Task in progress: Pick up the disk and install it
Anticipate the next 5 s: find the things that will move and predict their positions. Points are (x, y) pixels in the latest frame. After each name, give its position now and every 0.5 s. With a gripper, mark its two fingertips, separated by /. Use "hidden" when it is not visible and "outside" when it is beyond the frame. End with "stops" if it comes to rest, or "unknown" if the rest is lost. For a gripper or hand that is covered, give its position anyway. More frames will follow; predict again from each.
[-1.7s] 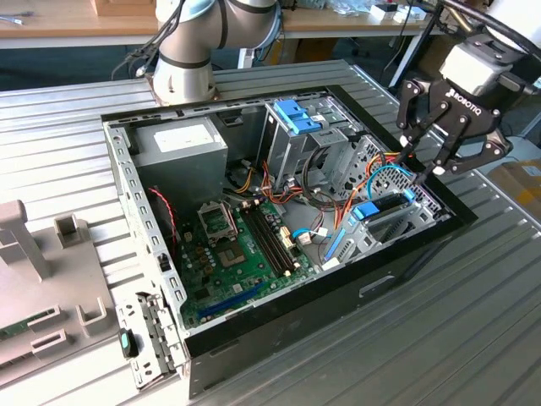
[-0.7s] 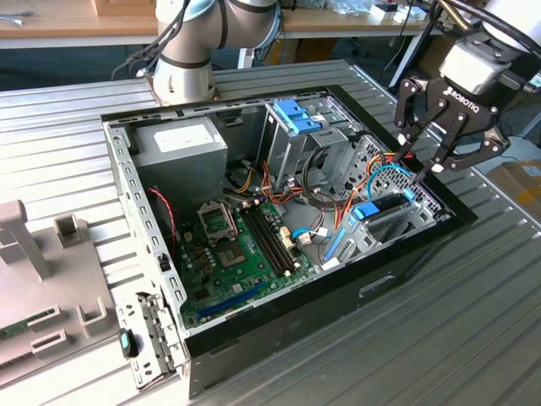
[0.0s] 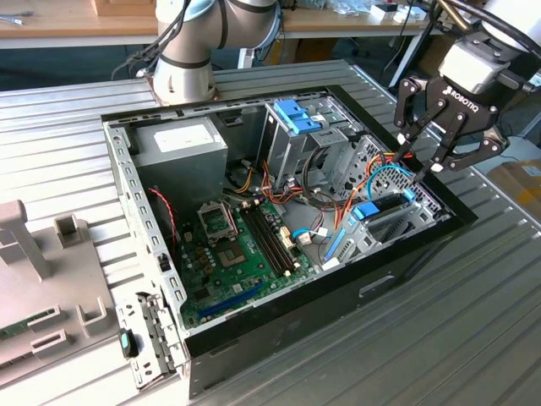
gripper: (400, 158)/(420, 175) (400, 158)/(420, 174) (398, 154)/(419, 170) (398, 154)/(419, 169) (401, 151)/(422, 167) (415, 147)/(435, 161) (415, 149)/(436, 162) (422, 148)/(443, 161) (420, 152)/(441, 163) (414, 151)/(436, 161) (411, 148)/(432, 158)

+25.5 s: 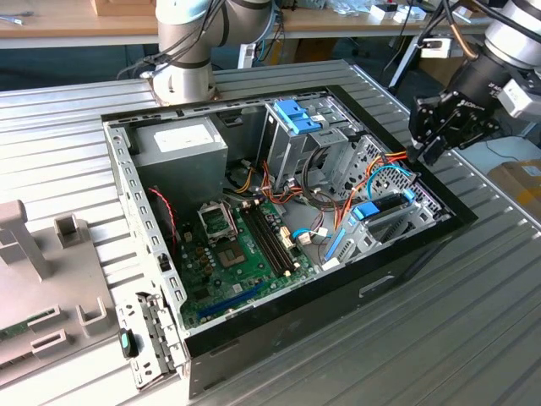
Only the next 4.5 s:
multicolored SATA power cable: (373, 171) (373, 171) (373, 171) (375, 171) (373, 169) (369, 167) (364, 167) stops
gripper: (413, 156)/(428, 159) (413, 156)/(428, 159) (419, 158)/(422, 158) (419, 158)/(422, 158) (422, 151)/(425, 151) (413, 154)/(416, 154) (408, 155)/(411, 156) stops

